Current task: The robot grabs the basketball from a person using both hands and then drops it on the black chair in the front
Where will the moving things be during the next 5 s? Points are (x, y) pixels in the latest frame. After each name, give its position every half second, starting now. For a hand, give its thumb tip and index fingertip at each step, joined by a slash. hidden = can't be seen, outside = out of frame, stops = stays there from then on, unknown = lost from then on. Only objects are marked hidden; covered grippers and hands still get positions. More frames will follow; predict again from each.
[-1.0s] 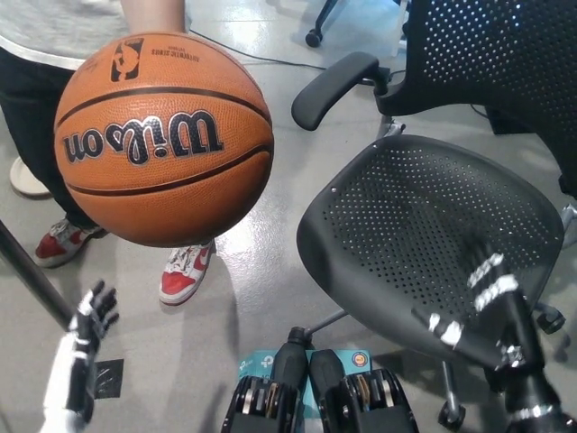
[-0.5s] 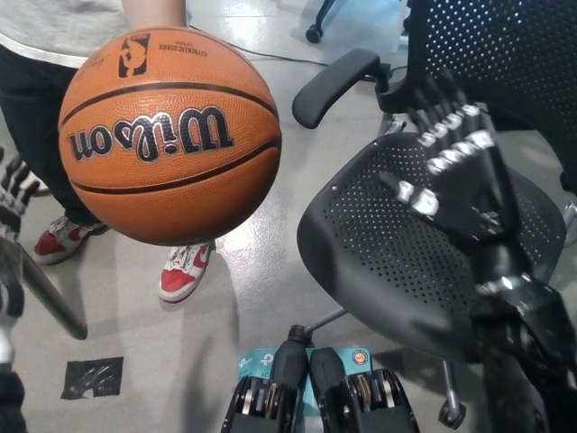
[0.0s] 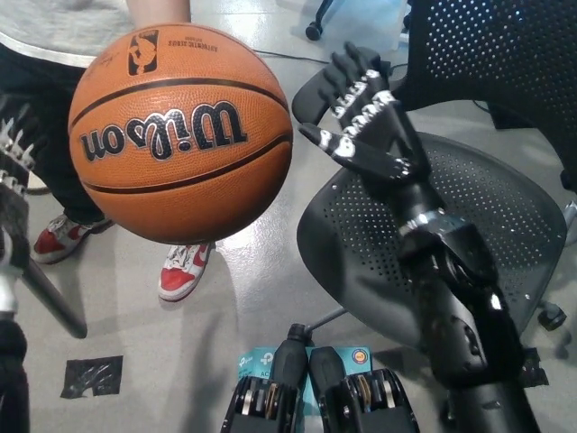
orange basketball: (180, 134) (174, 134) (184, 149) (184, 166) (208, 148) (273, 84) (377, 23) (441, 58) (450, 110) (447, 188) (476, 174)
left robot hand: (0, 149)/(5, 99) (2, 128)/(32, 87) (36, 129)/(62, 92) (68, 128)/(77, 107) (104, 99)/(106, 86) (142, 45)/(145, 32) outside (367, 8)/(344, 11) (396, 48)/(367, 67) (402, 33)/(371, 49) (366, 0)/(341, 0)
right robot hand: (301, 128)/(323, 90) (274, 119)/(285, 86) (267, 130)/(277, 85) (244, 142)/(269, 91) (261, 119)/(296, 71) (307, 72)/(352, 18) outside outside (511, 60)/(570, 52) (519, 49)/(575, 25) (555, 34)/(575, 9)
human hand: outside outside outside outside outside outside (202, 126)/(150, 176) (188, 126)/(136, 170) (149, 132)/(105, 159) (97, 113)/(95, 129) (70, 81)/(93, 99)

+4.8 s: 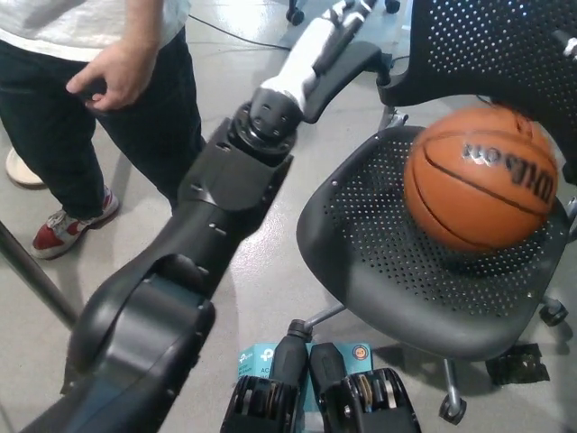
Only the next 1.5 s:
orange basketball: (481, 179) (469, 167) (452, 147) (486, 182)
left robot hand: (373, 0)/(350, 0) (355, 0)/(328, 0) (298, 113)/(293, 101) (124, 275)/(132, 245)
right robot hand: (555, 34)/(575, 9) outside (508, 138)/(575, 95) (430, 319)/(490, 237)
human hand: (69, 88)/(89, 106) (72, 69)/(97, 88) (65, 78)/(92, 101) (72, 91)/(96, 113)

